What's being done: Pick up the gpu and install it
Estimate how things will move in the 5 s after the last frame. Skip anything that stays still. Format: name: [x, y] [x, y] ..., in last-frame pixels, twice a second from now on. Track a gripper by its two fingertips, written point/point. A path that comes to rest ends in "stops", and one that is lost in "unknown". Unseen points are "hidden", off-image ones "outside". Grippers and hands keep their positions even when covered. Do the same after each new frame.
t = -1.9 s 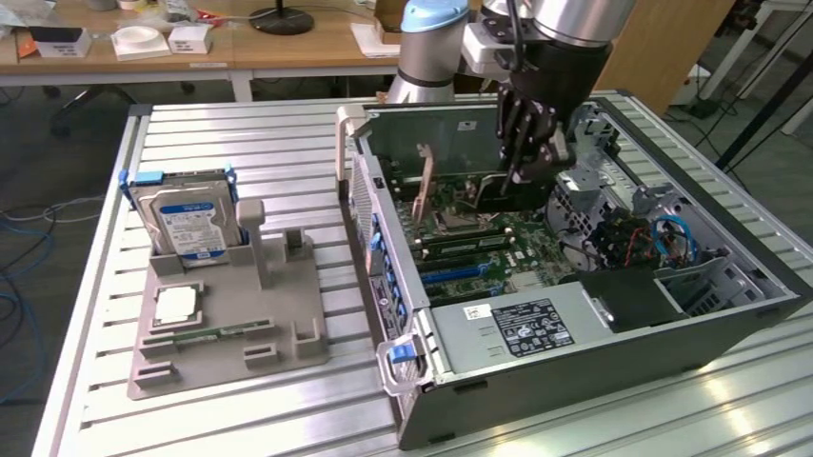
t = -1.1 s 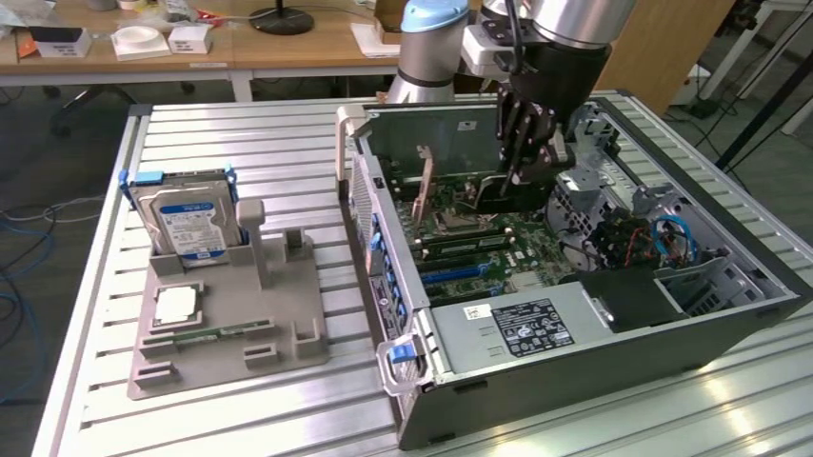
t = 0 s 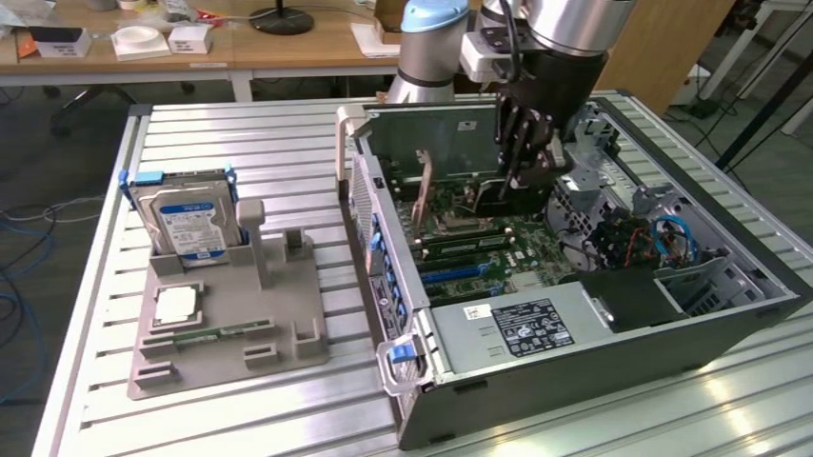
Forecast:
graphics card with metal bracket: [488, 198] [487, 201] [486, 203] [486, 205] [486, 206] [486, 206] [486, 207] [486, 207] [485, 212] [483, 218] [481, 224]
gripper: [502, 187]/[507, 197] [501, 189]/[506, 199] [500, 191]/[505, 201] [500, 193]/[504, 203] [499, 194]/[504, 204] [499, 194]/[504, 204] [499, 194]/[504, 204] [499, 194]/[504, 204] [497, 199]/[502, 209] [496, 205]/[501, 215] [496, 212]/[500, 222]

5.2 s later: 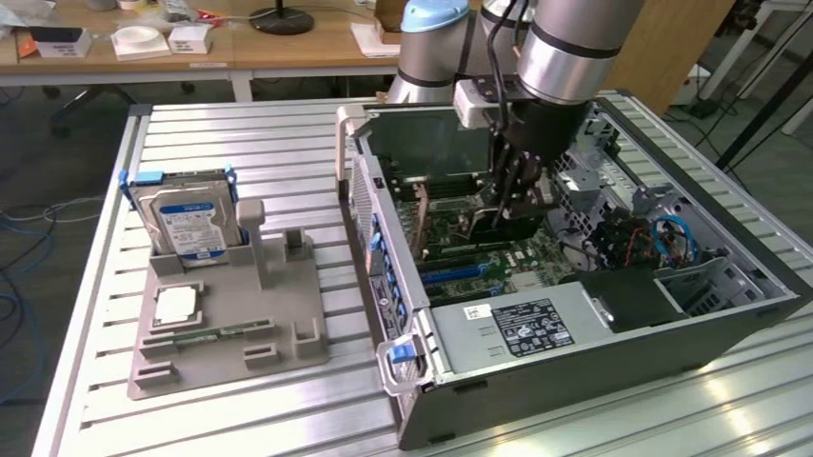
graphics card with metal bracket: [480, 226] [477, 231] [475, 236] [473, 240] [471, 243] [469, 246] [468, 247] [466, 248] stops
gripper: [495, 215]/[500, 225] [493, 221]/[497, 231] [488, 226]/[493, 236] [484, 231]/[488, 241] [481, 235]/[486, 245] [480, 235]/[485, 245] [479, 237]/[483, 247] [477, 239]/[481, 249] stops

